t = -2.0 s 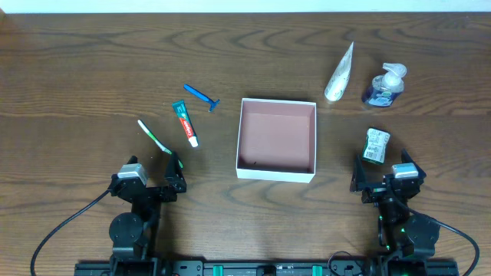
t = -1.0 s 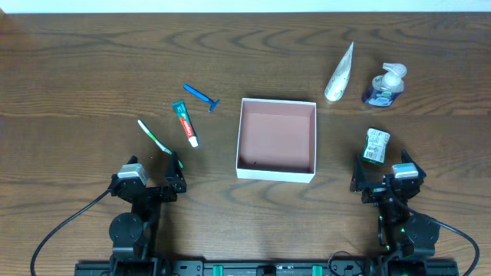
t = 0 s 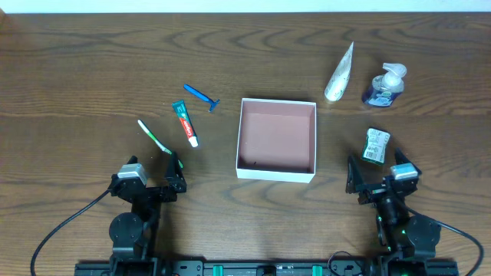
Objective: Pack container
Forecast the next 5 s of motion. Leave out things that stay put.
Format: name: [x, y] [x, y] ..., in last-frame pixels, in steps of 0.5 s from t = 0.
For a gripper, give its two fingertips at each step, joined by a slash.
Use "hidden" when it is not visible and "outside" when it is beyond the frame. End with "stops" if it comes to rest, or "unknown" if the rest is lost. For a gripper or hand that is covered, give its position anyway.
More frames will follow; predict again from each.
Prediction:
white tube: [339, 75] [339, 75] [339, 75] [339, 75] [339, 75] [339, 75] [339, 77] [356, 69] [333, 82] [283, 104] [265, 110]
right gripper: [351, 156]/[397, 149] [364, 136]/[400, 116] [364, 98]/[360, 63] [343, 79]/[339, 55] [328, 71]/[348, 67] [329, 71]/[352, 75] [332, 72]/[349, 76] [353, 71]/[366, 78] [335, 87]/[346, 96] [283, 107]/[296, 114] [257, 112]/[275, 115]

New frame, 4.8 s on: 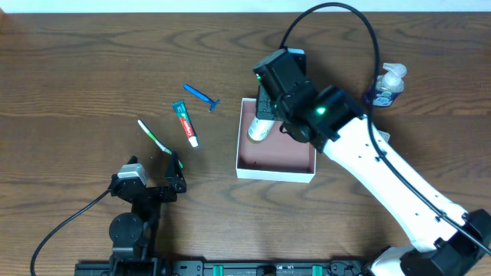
white tube: [267, 113] [262, 107] [258, 102] [256, 102] [253, 102] stops
right gripper: [259, 114]/[277, 117] [254, 110]/[272, 112] [249, 106]/[267, 107] [245, 105]/[266, 106] [242, 104]/[265, 105] [239, 98]/[267, 99] [315, 99]/[347, 111] [347, 120]/[392, 146] [358, 133]/[404, 164] [360, 136]/[405, 166] [358, 135]/[402, 163]

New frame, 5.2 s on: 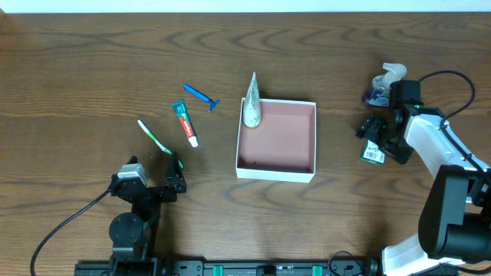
green and white soap packet: [376, 146] [376, 146] [376, 146] [375, 145] [368, 128] [341, 110] [290, 119] [266, 134] [260, 142] [257, 147] [257, 147]
right gripper: [357, 135]/[400, 162] [360, 133]/[397, 157] [359, 137]/[393, 159] [362, 138]/[390, 156] [358, 121]/[377, 140] [332, 103]/[342, 123] [278, 114]/[288, 133] [255, 129]/[269, 144] [249, 137]/[264, 152] [245, 142]/[262, 156] [245, 143]/[263, 156]

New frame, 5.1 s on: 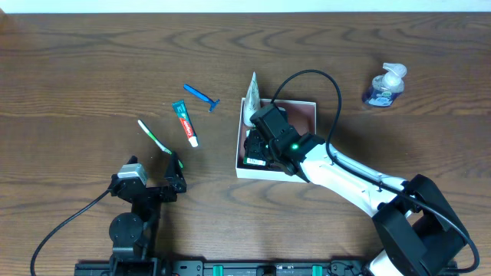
blue pump bottle: [385, 87] [385, 87] [385, 87] [385, 87] [385, 87] [385, 87] [385, 87] [384, 87] [379, 88] [377, 89] [374, 92]
right gripper: [245, 143]/[263, 156] [245, 143]/[263, 158] [255, 137]/[269, 157] [290, 119]/[293, 142] [333, 93]/[336, 115] [376, 67]/[380, 88] [373, 68]/[379, 88] [374, 69]/[379, 88] [375, 73]/[381, 91] [380, 71]/[383, 88] [381, 70]/[384, 85]

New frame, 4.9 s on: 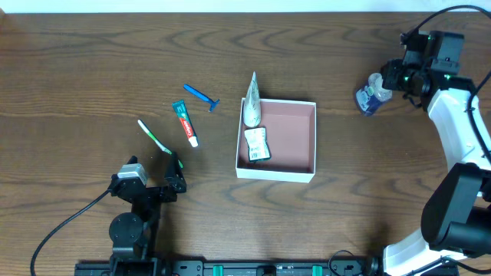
blue pump bottle: [376, 91] [359, 95] [325, 97] [299, 106] [285, 112] [276, 112] [271, 113] [272, 115] stops
right gripper: [382, 71]/[385, 85] [367, 69]/[372, 83] [336, 71]/[343, 90] [299, 87]/[312, 101] [275, 102]/[294, 106] [265, 103]/[285, 106] [259, 105]/[279, 107] stops

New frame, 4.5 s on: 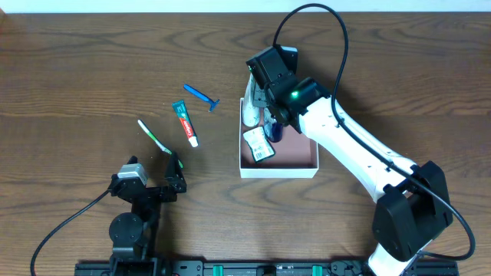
right gripper: [256, 104]/[279, 107] [257, 106]/[280, 108] [257, 107]/[280, 109] [256, 107]/[280, 110] [253, 109]/[277, 111] [253, 109]/[278, 111] [255, 108]/[281, 110] [259, 106]/[287, 108] [262, 104]/[292, 107] [283, 105]/[313, 109] [295, 116]/[322, 121]

